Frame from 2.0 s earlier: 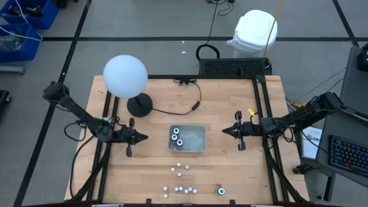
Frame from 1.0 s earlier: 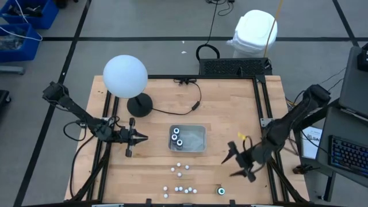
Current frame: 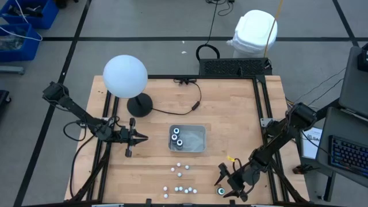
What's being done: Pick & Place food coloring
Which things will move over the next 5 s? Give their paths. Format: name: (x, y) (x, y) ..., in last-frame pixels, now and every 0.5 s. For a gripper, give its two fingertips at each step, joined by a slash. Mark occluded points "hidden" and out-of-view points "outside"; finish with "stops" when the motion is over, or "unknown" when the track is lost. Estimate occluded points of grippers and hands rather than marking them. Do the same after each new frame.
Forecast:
green food coloring bottle: (220, 190) (220, 190) (219, 189) (198, 140) (187, 131) (184, 130) (184, 130) stops
robot's right gripper: (222, 198)/(215, 187) (221, 196)/(216, 189) (218, 193)/(215, 188) (197, 138)/(196, 133) (185, 131)/(185, 127) (182, 130)/(183, 126) (182, 131)/(182, 127) stops

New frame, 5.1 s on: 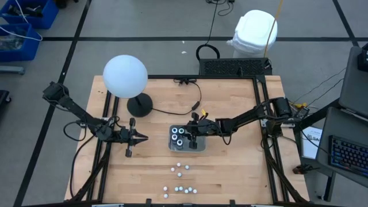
robot's left gripper: (149, 138)/(149, 140) (149, 138)/(149, 140) (149, 138)/(148, 140) (151, 134)/(151, 135) (152, 136)/(152, 137) (166, 151)/(166, 154) (175, 167)/(173, 175) stops
robot's right gripper: (180, 133)/(180, 129) (180, 133)/(180, 127) (191, 132)/(191, 125) (214, 128)/(214, 128) (220, 130)/(220, 130) stops

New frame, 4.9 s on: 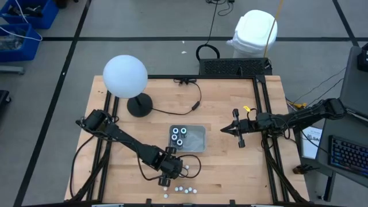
robot's left gripper: (176, 165)/(174, 173) (176, 168)/(174, 175) (176, 165)/(175, 172) (175, 165)/(173, 172) (175, 167)/(174, 170) (180, 162)/(179, 165) (195, 136)/(195, 139) (199, 134)/(199, 137) (200, 134)/(200, 137) (200, 137)/(200, 140) (200, 134)/(199, 141)

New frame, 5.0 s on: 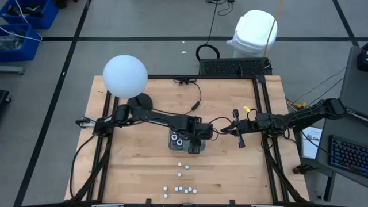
robot's left gripper: (200, 134)/(199, 141) (182, 120)/(182, 126) (146, 122)/(146, 123) (146, 135)/(146, 135) (145, 133)/(145, 133) (145, 134)/(145, 134) (146, 133)/(146, 133) stops
robot's right gripper: (220, 130)/(220, 130) (220, 130)/(220, 130) (220, 130)/(220, 130) (220, 130)/(220, 130) (220, 130)/(220, 130) (220, 130)/(220, 130) (214, 135)/(214, 135) (190, 157)/(190, 157) (184, 172)/(182, 168) (185, 175)/(182, 168) (187, 172)/(184, 165)

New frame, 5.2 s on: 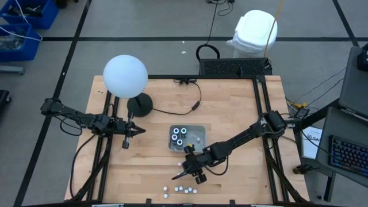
robot's right gripper: (187, 171)/(185, 165) (186, 171)/(185, 166) (186, 169)/(186, 167) (187, 154)/(187, 152) (190, 137)/(190, 134) (188, 138)/(188, 136) (189, 140)/(189, 138) (189, 142)/(189, 138) (191, 140)/(191, 134) (207, 134)/(207, 133) (220, 127)/(220, 127)

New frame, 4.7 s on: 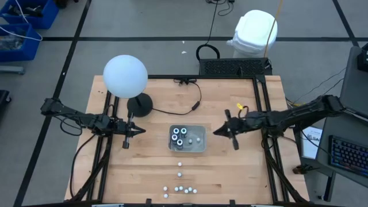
robot's left gripper: (146, 131)/(146, 132) (146, 131)/(146, 131) (147, 130)/(147, 131) (164, 152)/(164, 152) (185, 173)/(184, 174) (189, 166)/(185, 170) (185, 164)/(178, 169) (184, 161)/(177, 166) (183, 161)/(177, 166) stops
robot's right gripper: (213, 133)/(213, 133) (221, 128)/(221, 127) stops

